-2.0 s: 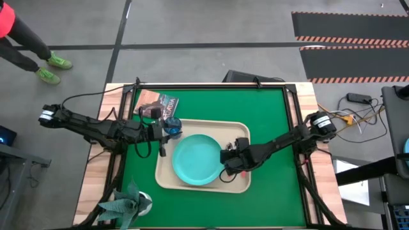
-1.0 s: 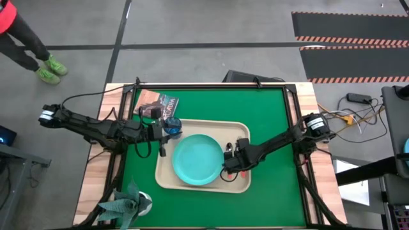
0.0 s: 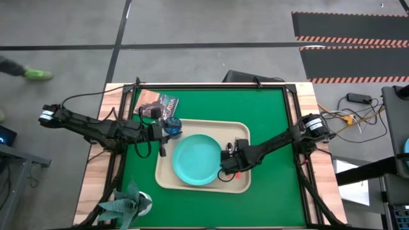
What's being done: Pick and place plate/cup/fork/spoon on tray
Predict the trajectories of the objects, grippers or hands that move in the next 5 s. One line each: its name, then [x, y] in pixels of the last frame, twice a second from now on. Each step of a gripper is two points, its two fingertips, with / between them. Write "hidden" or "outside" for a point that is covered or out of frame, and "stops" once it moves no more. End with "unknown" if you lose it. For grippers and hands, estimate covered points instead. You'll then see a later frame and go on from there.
robot's left gripper: [182, 127]/[182, 131] [182, 127]/[182, 131] [182, 127]/[182, 131] [178, 134]/[178, 138] [155, 152]/[154, 156] [155, 149]/[155, 149] [157, 145]/[157, 145] [162, 140]/[162, 140] [164, 142]/[164, 142] stops
robot's right gripper: [237, 156]/[237, 156] [237, 155]/[238, 155] [236, 155]/[238, 155] [229, 150]/[232, 148] [224, 145]/[224, 144] [247, 135]/[247, 134] [260, 132]/[260, 131] stops

